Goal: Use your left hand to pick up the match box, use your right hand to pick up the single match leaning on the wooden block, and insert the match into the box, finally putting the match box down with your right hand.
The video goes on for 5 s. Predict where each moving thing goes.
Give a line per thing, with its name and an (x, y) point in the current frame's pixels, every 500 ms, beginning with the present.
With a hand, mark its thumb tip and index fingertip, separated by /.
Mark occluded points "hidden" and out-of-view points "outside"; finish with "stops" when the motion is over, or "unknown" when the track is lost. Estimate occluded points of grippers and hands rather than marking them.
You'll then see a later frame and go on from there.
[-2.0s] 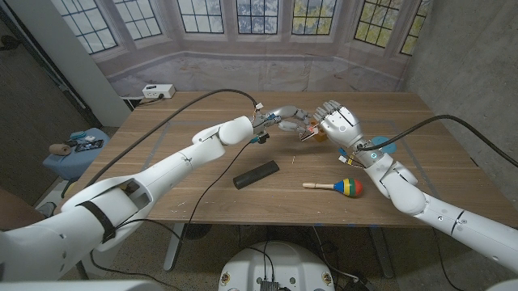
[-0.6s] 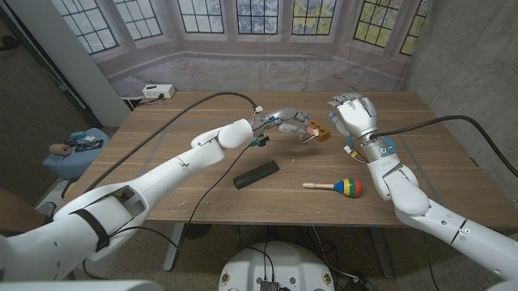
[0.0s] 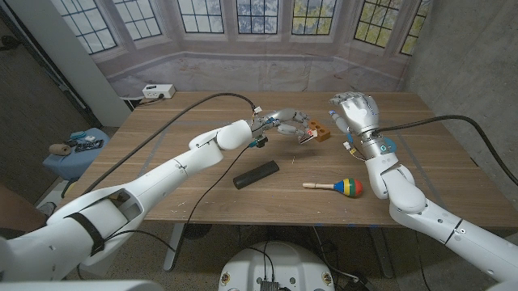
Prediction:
red and white matchbox: (308, 136) (304, 137) (301, 137) (296, 138) (292, 139) (288, 141) (284, 142) (279, 141) (274, 139) (271, 137) (268, 138)
left robot hand: (303, 133)/(307, 127) (301, 134)/(304, 128) (297, 134)/(300, 128) (292, 135)/(296, 128) (288, 136)/(292, 130) (285, 138)/(288, 132) (281, 139)/(284, 133) (276, 138)/(279, 132) (271, 137)/(274, 130) (269, 136)/(271, 129) (266, 136)/(269, 130)
right robot hand: (330, 112)/(330, 101) (329, 111)/(330, 99) (329, 108)/(329, 99) (328, 106)/(328, 97) (327, 104)/(327, 96) (326, 102)/(327, 93) (327, 99)/(328, 91) (328, 97)/(329, 90) (328, 95)/(329, 89) stops

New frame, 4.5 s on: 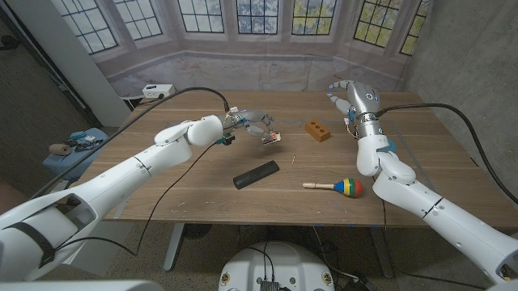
red and white matchbox: (271, 137) (268, 138) (265, 138) (264, 138) (264, 138) (263, 140) (259, 141) (259, 143) stops
left robot hand: (269, 136)/(271, 129) (266, 136)/(269, 130) (263, 136)/(266, 130) (263, 137)/(265, 130) (264, 137)/(266, 130) (261, 138)/(264, 131) (257, 139)/(260, 133) stops
right robot hand: (327, 95)/(329, 88) (328, 93)/(330, 87) (329, 91)/(331, 85) (332, 89)/(334, 84) (336, 88)/(336, 84) (335, 89)/(337, 85) (334, 90)/(335, 86) (332, 90)/(334, 87) stops

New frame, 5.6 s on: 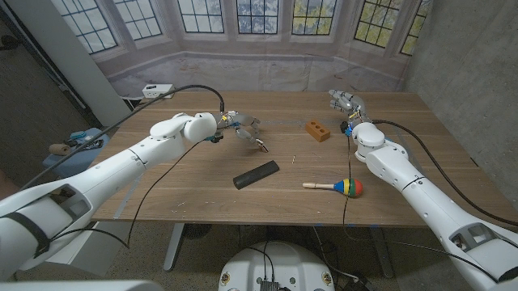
red and white matchbox: (261, 145) (261, 145) (262, 145) (263, 145) (265, 145) (267, 144) (272, 143) (276, 144) stops
left robot hand: (256, 141)/(257, 134) (256, 140)/(258, 133) (256, 140)/(258, 132) (257, 140)/(259, 132) (259, 140)/(261, 131) (262, 139)/(264, 131) (265, 137)/(268, 130) (268, 135)/(270, 126) (267, 133)/(268, 123) (264, 125)/(264, 119) (263, 121)/(260, 115)

